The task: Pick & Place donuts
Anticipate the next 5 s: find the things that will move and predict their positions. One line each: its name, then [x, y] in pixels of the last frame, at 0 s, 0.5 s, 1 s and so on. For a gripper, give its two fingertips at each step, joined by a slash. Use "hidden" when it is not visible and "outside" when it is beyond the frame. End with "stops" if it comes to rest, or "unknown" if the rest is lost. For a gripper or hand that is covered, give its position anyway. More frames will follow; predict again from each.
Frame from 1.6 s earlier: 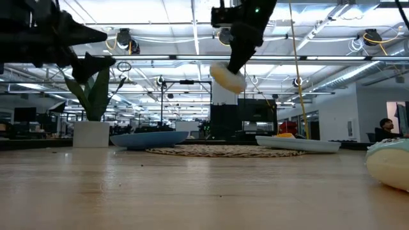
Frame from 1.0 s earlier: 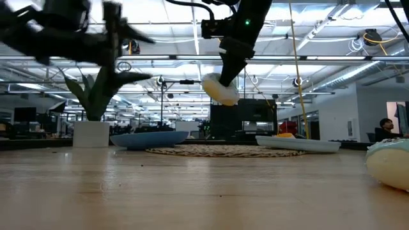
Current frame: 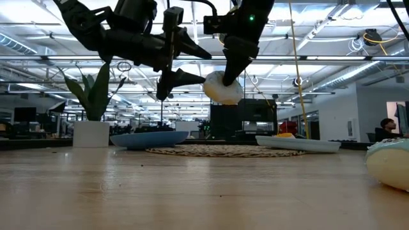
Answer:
white iced donut: [223, 88] [221, 87] [219, 85] [215, 84] [212, 83] [204, 87] [196, 93] [184, 96] [162, 93] [142, 93] [131, 102]
robot's left gripper: [209, 79]/[214, 57] [208, 81]/[211, 59] [207, 82]/[211, 61] [206, 83]/[211, 65] [207, 78]/[210, 70] [208, 75]/[209, 72] [201, 80]/[202, 75] [182, 90]/[182, 84] [158, 85]/[159, 81] [138, 87]/[139, 83] [128, 96]/[130, 92]
robot's right gripper: [229, 79]/[229, 79] [231, 80]/[231, 79] [227, 78]/[227, 78] [221, 75]/[221, 75] [218, 74]/[218, 74] [217, 74]/[219, 73] [235, 44]/[239, 46] [262, 33]/[265, 38] [279, 35]/[281, 42] [306, 30]/[303, 42] [316, 39]/[309, 53]

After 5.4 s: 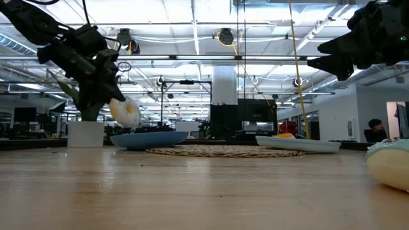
white iced donut: [125, 112] [130, 111] [145, 115] [158, 121] [156, 129] [155, 135] [155, 135] [155, 135] [154, 133] stops
robot's left gripper: [124, 105]/[126, 101] [129, 104]/[131, 100] [153, 108]/[155, 104] [157, 114]/[159, 110] [157, 116]/[163, 105] [157, 115]/[163, 101] [160, 111]/[160, 98] [150, 121]/[148, 126] [145, 136]/[140, 143] [150, 136]/[147, 142] [153, 133]/[153, 133]

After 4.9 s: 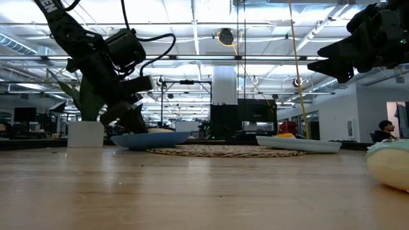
white iced donut: [156, 134] [148, 122] [141, 113] [147, 100] [162, 64] [168, 46] [168, 44] [169, 43] [168, 38] [165, 59] [161, 87]
robot's left gripper: [151, 136]/[151, 136] [149, 111]/[150, 111] [137, 99]/[137, 99] [139, 93]/[139, 93] [156, 60]/[156, 60] [158, 44]/[158, 44] [158, 41]/[158, 40] [158, 41]/[157, 40] [157, 31]/[156, 30] [149, 20]/[148, 18] [150, 24]/[149, 23]
robot's right gripper: [316, 46]/[309, 59] [316, 46]/[309, 59] [316, 46]/[309, 59] [315, 38]/[308, 55] [306, 25]/[305, 43] [226, 34]/[232, 42] [183, 37]/[189, 47] [175, 42]/[181, 50] [177, 44]/[178, 44] [177, 42]/[177, 42] [185, 33]/[185, 33]

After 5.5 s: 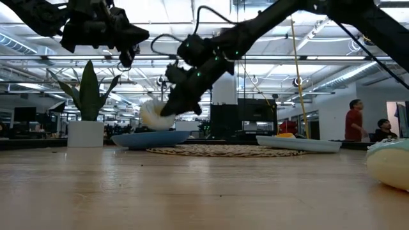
white iced donut: [157, 115] [162, 127] [158, 130] [158, 132] stops
mint iced donut with dark drizzle: [406, 165] [406, 165] [406, 165] [406, 165] [406, 165] [406, 165] [406, 165] [407, 162] [357, 144] [294, 121] [231, 99]
robot's left gripper: [150, 34]/[150, 33] [150, 38]/[149, 36] [150, 39]/[149, 37] [149, 41]/[149, 39] [149, 42]/[148, 41] [151, 45]/[151, 44] [155, 46]/[155, 45] [156, 47]/[156, 46] [156, 47]/[156, 46] [156, 46]/[156, 45] [164, 53]/[163, 52]
robot's right gripper: [167, 106]/[167, 106] [173, 125]/[174, 126] [168, 121]/[174, 126] [170, 86]/[176, 95] [233, 29]/[230, 50] outside/[322, 52] outside/[375, 78] outside/[408, 133] outside/[394, 132] [317, 125]/[316, 125] [243, 88]/[243, 88]

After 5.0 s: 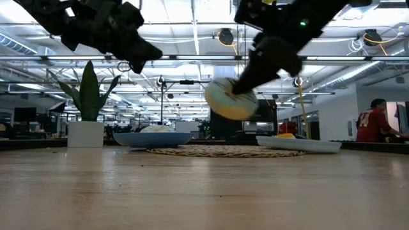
mint iced donut with dark drizzle: [231, 99] [223, 89] [214, 79] [210, 75] [208, 74] [203, 76] [197, 78] [191, 80] [172, 92] [149, 107] [134, 119]
robot's left gripper: [164, 53]/[163, 52] [176, 62]/[175, 53] [191, 68]/[193, 57] [198, 69]/[201, 58] [201, 69]/[203, 59] [201, 66]/[202, 63] [202, 63]/[202, 63] [194, 69]/[194, 69] [152, 93]/[152, 92] [133, 106]/[133, 105] [135, 114]/[135, 114]
robot's right gripper: [243, 88]/[243, 88] [232, 75]/[232, 75] [221, 66]/[222, 66] [218, 65]/[219, 64] [217, 65]/[217, 65] [213, 62]/[213, 62] [211, 59]/[212, 59] [218, 58]/[227, 50] [228, 50]/[238, 40] [234, 63]/[244, 53] [235, 64]/[245, 55]

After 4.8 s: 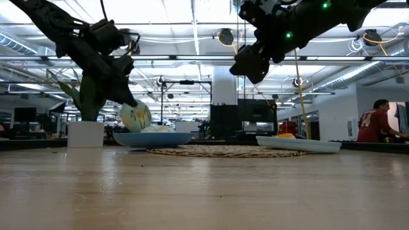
mint iced donut with dark drizzle: [135, 116] [133, 123] [130, 130] [129, 133] stops
robot's left gripper: [138, 107]/[138, 107] [135, 120]/[135, 120] [131, 129]/[132, 128] [131, 129]/[137, 124] [132, 123]/[140, 116] [141, 62]/[144, 50] [101, 46]/[104, 36] [103, 73]/[102, 62] [104, 70]/[100, 58] [106, 73]/[103, 62] [108, 72]/[105, 62]
robot's right gripper: [235, 64]/[245, 55] [235, 64]/[245, 55] [235, 64]/[245, 55] [234, 64]/[245, 55] [235, 64]/[245, 55] [237, 46]/[247, 40] outside outside/[313, 3] [322, 24]/[309, 41] [315, 34]/[305, 49] [317, 42]/[305, 55]

